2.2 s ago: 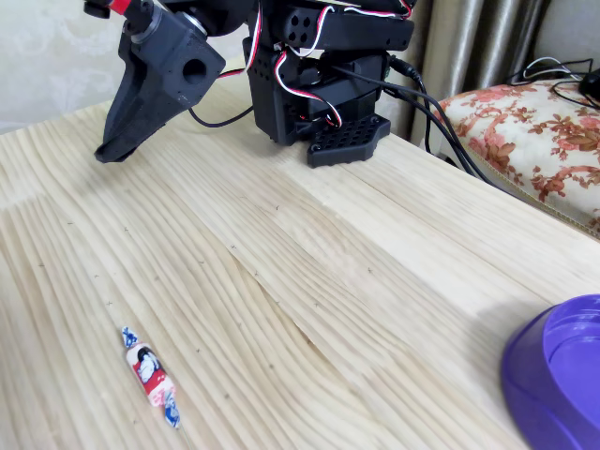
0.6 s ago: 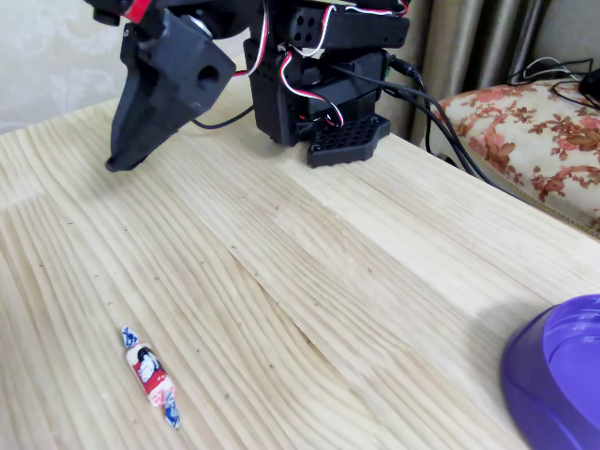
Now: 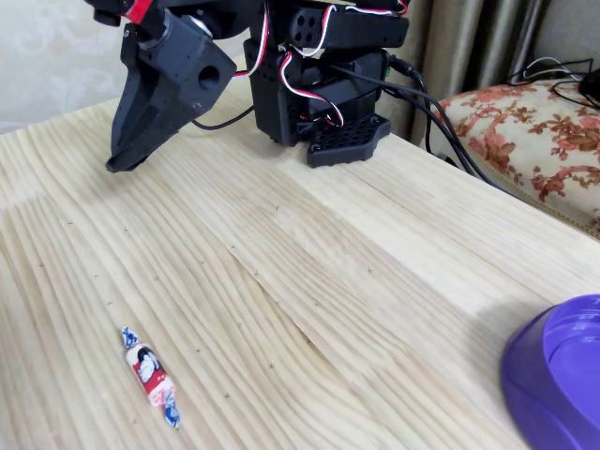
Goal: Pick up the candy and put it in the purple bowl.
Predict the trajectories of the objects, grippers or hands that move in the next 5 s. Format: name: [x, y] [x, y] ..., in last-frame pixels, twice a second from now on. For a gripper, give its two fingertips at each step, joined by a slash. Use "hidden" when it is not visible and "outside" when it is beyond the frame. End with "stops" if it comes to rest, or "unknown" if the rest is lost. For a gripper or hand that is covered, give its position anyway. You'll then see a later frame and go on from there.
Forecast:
black robot gripper: [113, 172]/[107, 165] [118, 182]/[112, 172] [123, 191]/[117, 178] [129, 213]/[117, 197] [144, 286]/[98, 266] [160, 346]/[87, 325] [184, 355]/[107, 350] [184, 362]/[113, 369] [178, 369]/[118, 384] [172, 372]/[124, 384] [165, 374]/[130, 384]

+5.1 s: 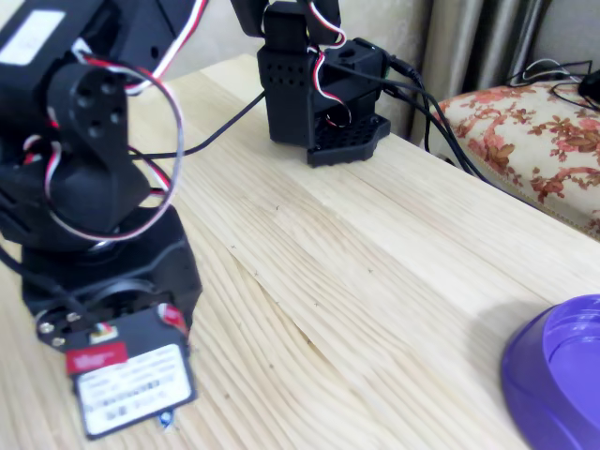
wrapped candy: [150, 376] [111, 296] [72, 217] [280, 182] [551, 158] hidden hidden hidden hidden [598, 400] [598, 404]
black robot gripper: [164, 375]/[131, 384] [134, 300]/[95, 297] [104, 225]/[59, 211] [301, 188]/[259, 186] [555, 159]/[519, 176] outside outside outside outside outside [429, 187]/[420, 179]

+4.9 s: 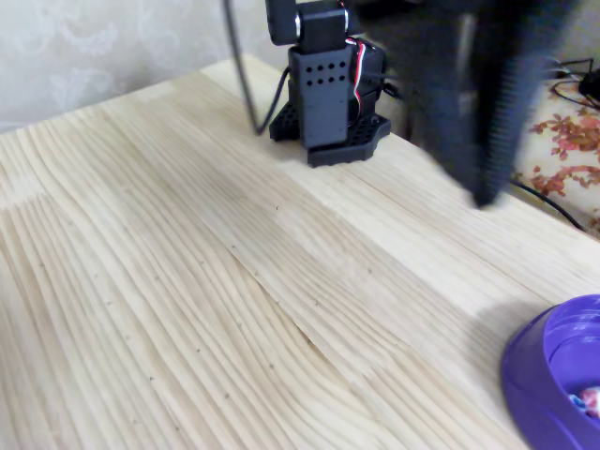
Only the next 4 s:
black robot gripper: [486, 206]/[477, 199] [202, 108]/[193, 99] [106, 106]/[99, 98] [137, 170]/[130, 162] [140, 173]/[133, 165] stops

